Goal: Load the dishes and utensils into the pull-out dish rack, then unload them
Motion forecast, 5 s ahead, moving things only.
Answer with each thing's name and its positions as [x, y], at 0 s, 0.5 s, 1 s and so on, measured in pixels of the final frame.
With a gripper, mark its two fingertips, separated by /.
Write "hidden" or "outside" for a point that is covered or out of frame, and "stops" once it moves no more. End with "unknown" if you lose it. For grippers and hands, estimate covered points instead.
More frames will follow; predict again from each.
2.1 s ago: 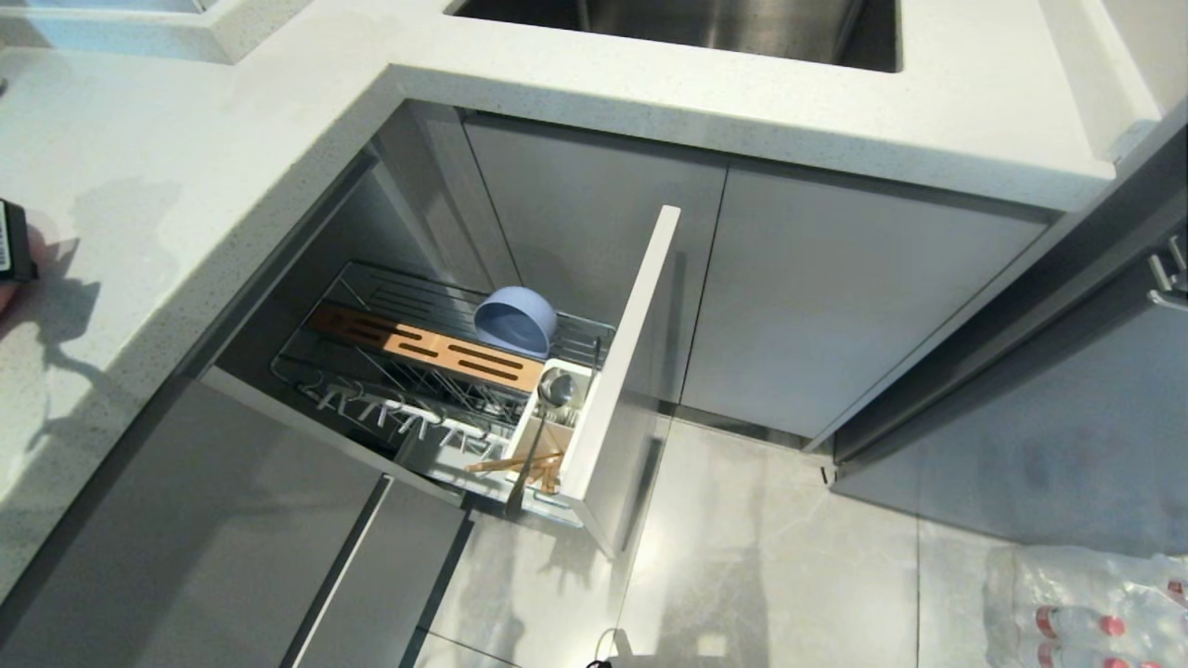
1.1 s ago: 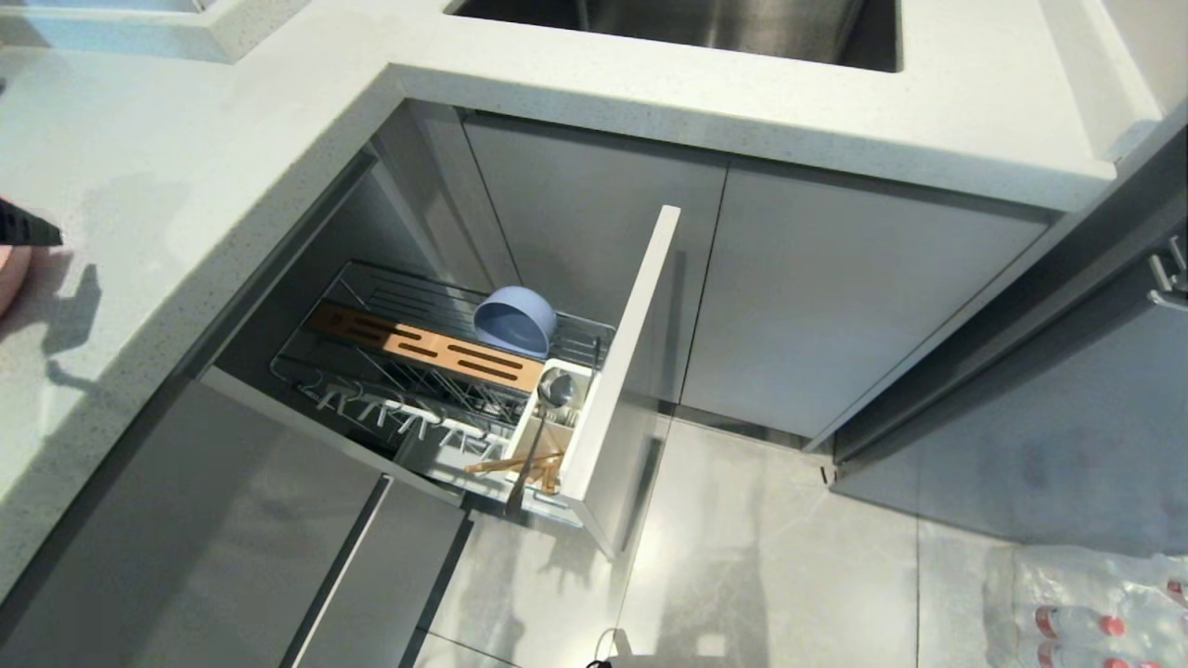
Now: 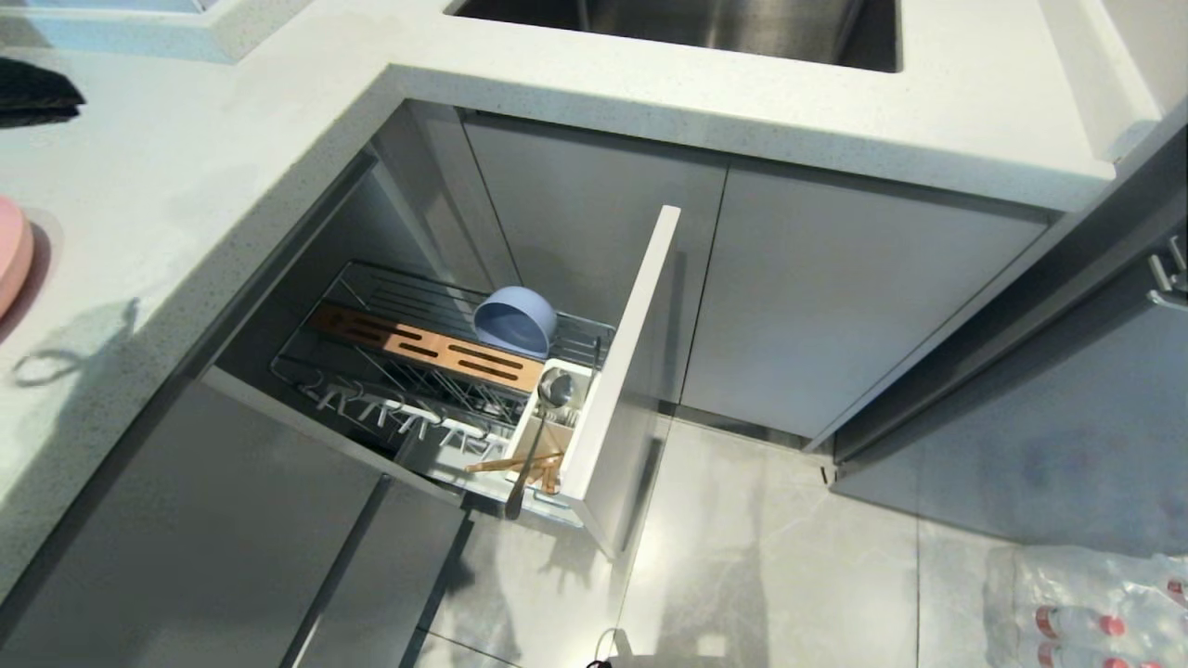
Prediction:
blue bowl: [514, 323] [514, 323] [514, 323] [514, 323] [514, 323] [514, 323] [514, 323] [514, 323] [514, 323] [510, 318] [500, 302]
robot's left gripper: [67, 91]/[69, 89] [358, 242]/[360, 240] [457, 313]/[458, 311] [484, 336]/[500, 325] [479, 321]/[526, 286] [483, 320]/[540, 278] [498, 328]/[556, 283] [505, 321]/[561, 276] [511, 318]/[555, 284] [532, 304]/[536, 300] [530, 288]/[533, 285]

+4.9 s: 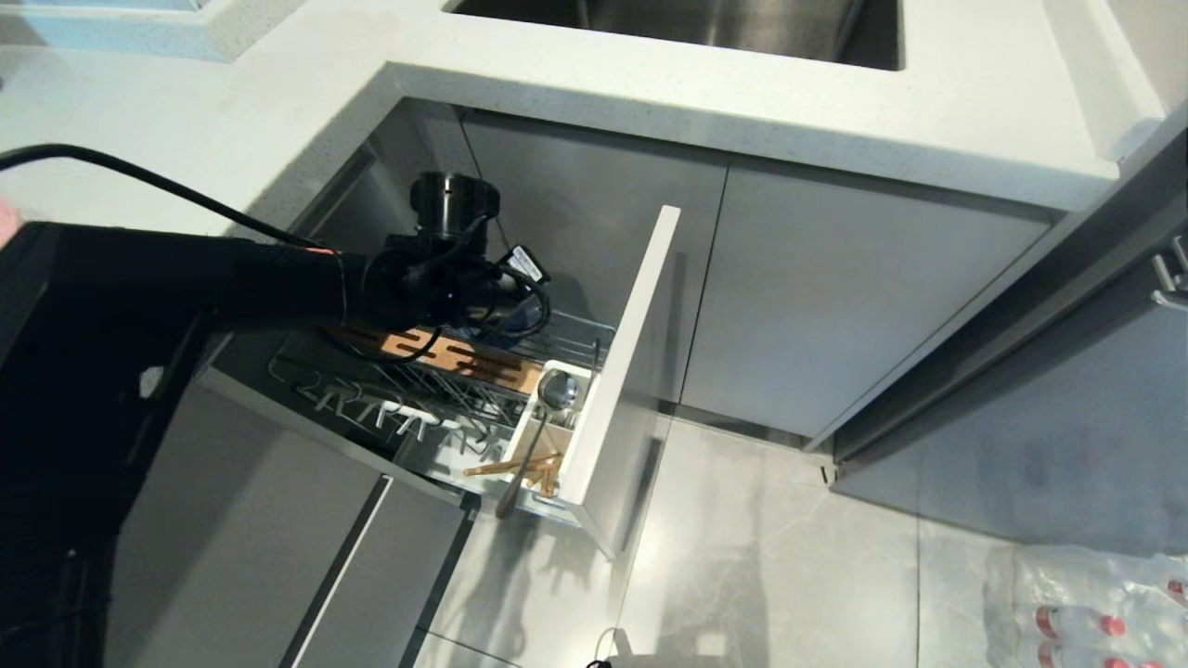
blue bowl: [503, 308] [475, 258] [364, 151] hidden hidden hidden hidden hidden hidden hidden hidden
robot's left gripper: [530, 293]/[534, 289] [524, 234]/[525, 233] [479, 146]/[480, 145] outside outside outside outside outside outside outside outside

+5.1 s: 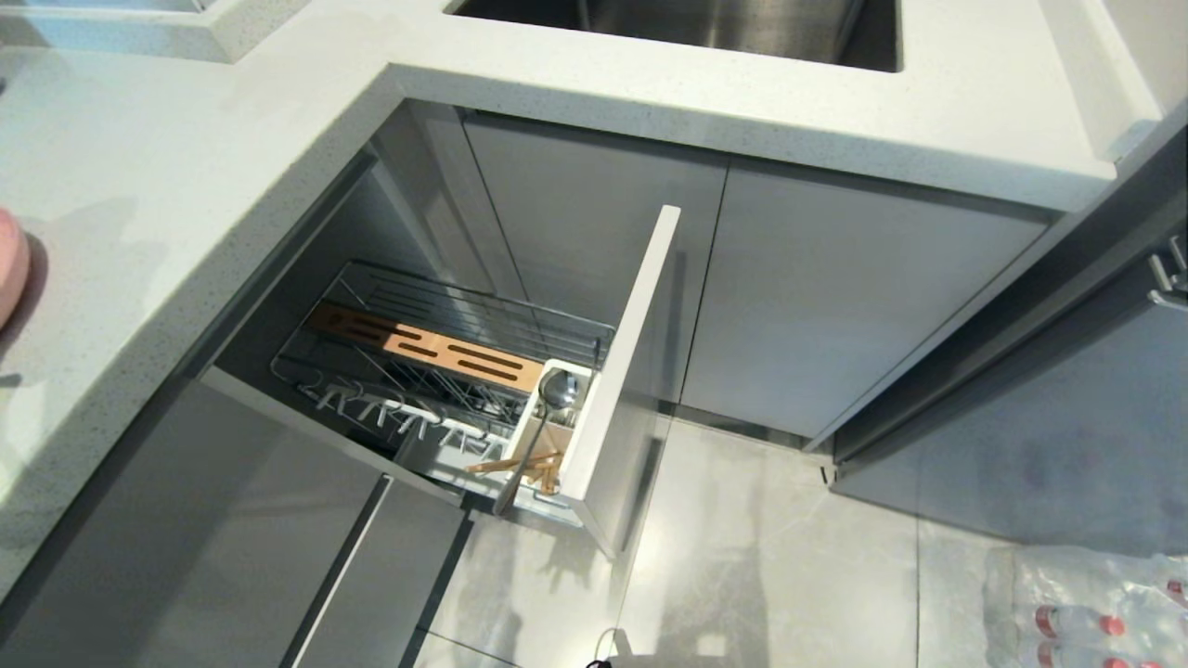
robot's left gripper: outside outside outside outside [89, 138]/[90, 135] [356, 312]/[358, 311] [431, 412]/[433, 412] [461, 410]/[516, 413] [494, 416]/[569, 421] [508, 423]/[587, 425] [489, 414]/[571, 418]

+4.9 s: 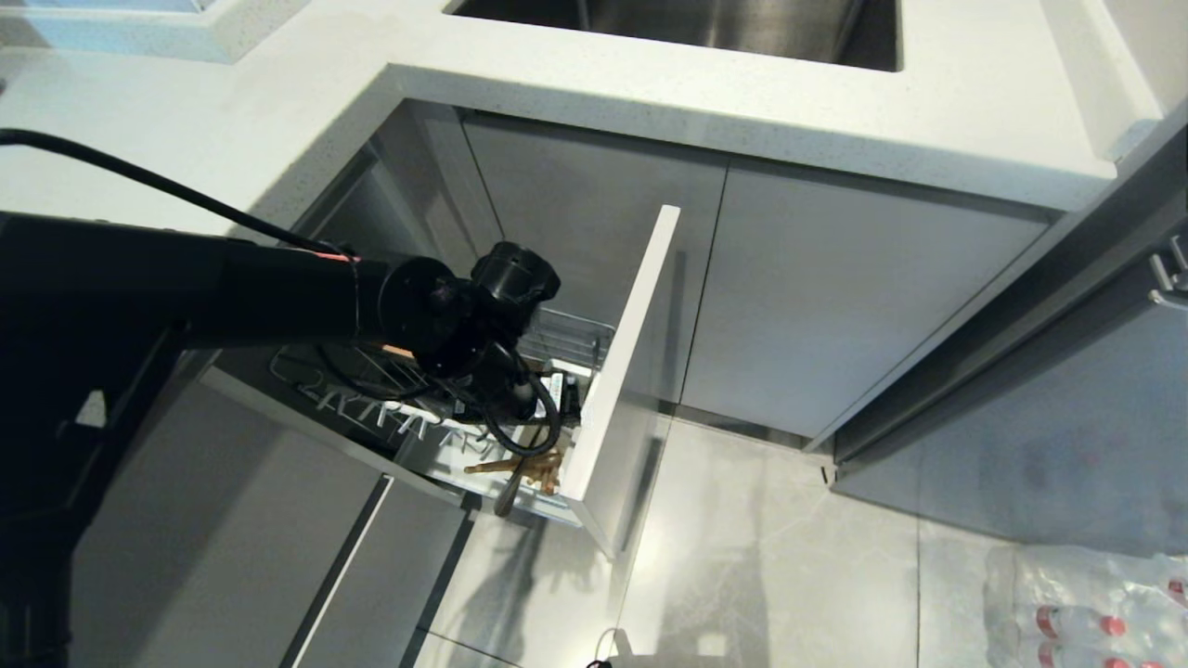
robot's left gripper: [495, 416]/[577, 419] [477, 412]/[560, 420] [477, 414]/[560, 423] [474, 414]/[556, 423] [465, 411]/[548, 423] [460, 408]/[544, 421] [465, 405]/[550, 418] [449, 409]/[539, 426] [422, 429]/[516, 448] [428, 465]/[521, 483] [431, 484]/[519, 508]

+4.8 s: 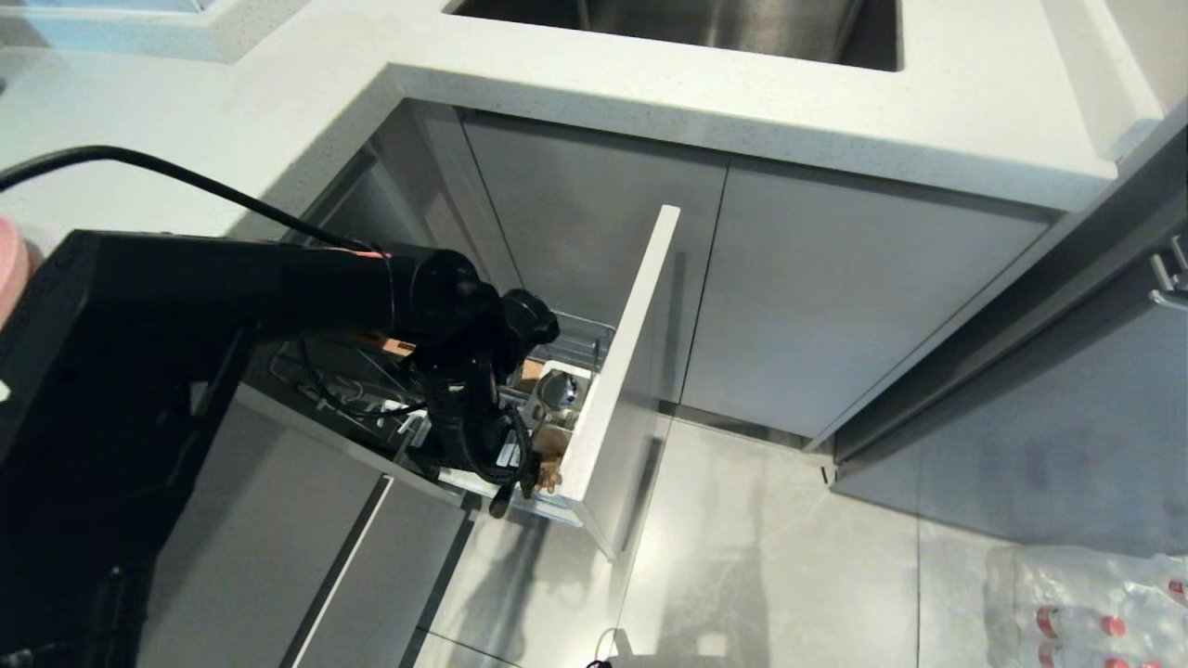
pull-out dish rack drawer: [486, 386] [486, 386] [486, 386] [486, 386] [481, 384] [461, 379] [445, 375] stops
robot's left gripper: [436, 475]/[526, 494] [432, 488]/[518, 513] [437, 484]/[522, 508] [437, 484]/[523, 508] [477, 481]/[498, 486] [483, 481]/[491, 483] [481, 471]/[488, 473] [476, 458]/[484, 460] [469, 446]/[477, 447] [462, 427]/[470, 428] [448, 403]/[457, 404]

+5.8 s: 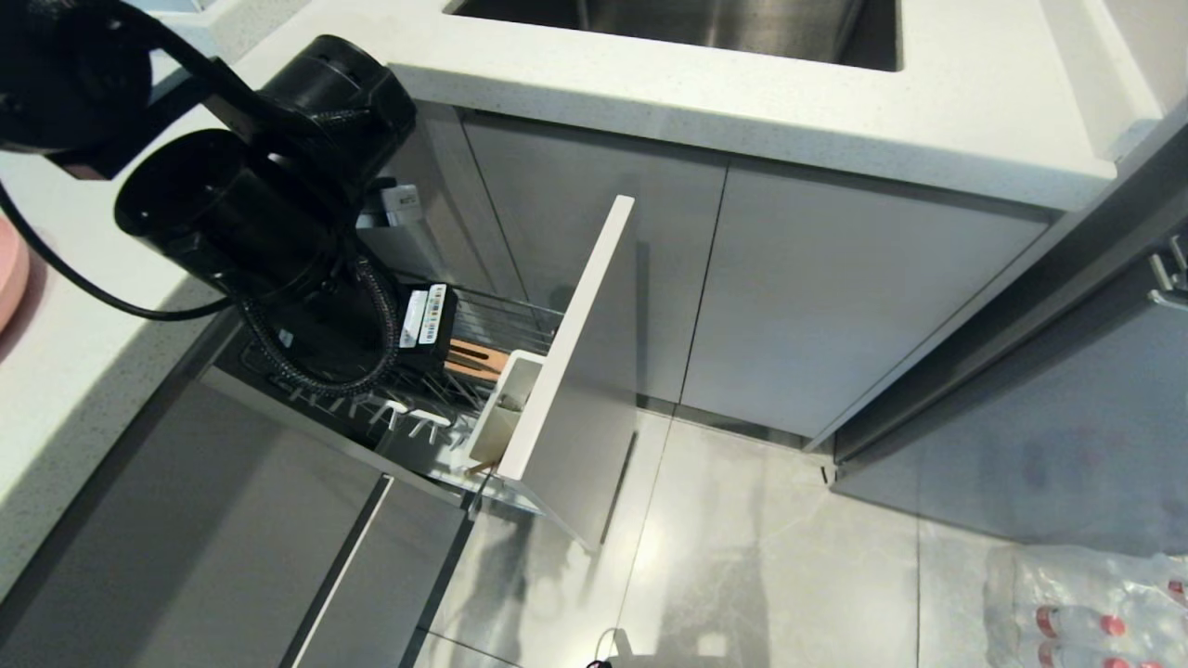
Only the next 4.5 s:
wooden chopstick: hidden hidden [345, 247] [149, 114] [41, 43] hidden hidden hidden hidden [122, 163]
robot's left gripper: [422, 366]/[432, 366] [391, 335]/[401, 334] [290, 266]/[302, 265] [30, 129]/[45, 124] outside outside [42, 134]/[55, 130] [98, 172]/[110, 169] [106, 184]/[121, 180] [53, 188]/[149, 164]

